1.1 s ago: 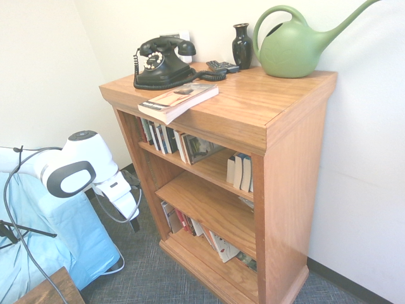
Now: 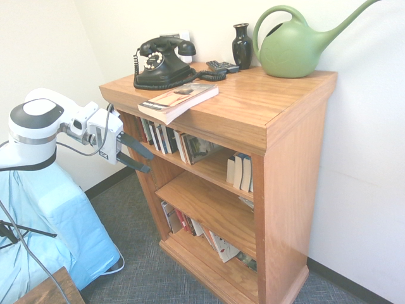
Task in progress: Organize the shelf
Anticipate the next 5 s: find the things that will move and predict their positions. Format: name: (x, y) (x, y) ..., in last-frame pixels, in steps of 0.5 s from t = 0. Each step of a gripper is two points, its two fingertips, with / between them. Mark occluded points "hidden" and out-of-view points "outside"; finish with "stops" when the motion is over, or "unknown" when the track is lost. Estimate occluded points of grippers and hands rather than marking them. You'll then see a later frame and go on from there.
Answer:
Kundera paperback book: (179, 101) (179, 101) (179, 101) (179, 101) (179, 101) (179, 101) (178, 98) (159, 114) (135, 135) (134, 157) (149, 180)
gripper: (151, 159)/(147, 170) (138, 112)/(141, 134) (154, 96)/(156, 120) (166, 89)/(167, 114) (171, 90)/(171, 111) (171, 96)/(171, 108) (170, 99)/(171, 101) (148, 94)/(148, 97) (117, 125)/(117, 126) (123, 168)/(123, 169) (142, 185)/(141, 185)

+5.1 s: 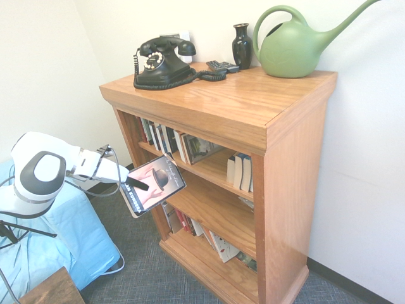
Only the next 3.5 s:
Kundera paperback book: (152, 184) (168, 172) (177, 165) (184, 159) (187, 155) (190, 152) stops
gripper: (146, 187)/(145, 187) (161, 174)/(160, 174) (170, 168)/(169, 168) (181, 161)/(179, 160) (186, 156)/(185, 155) stops

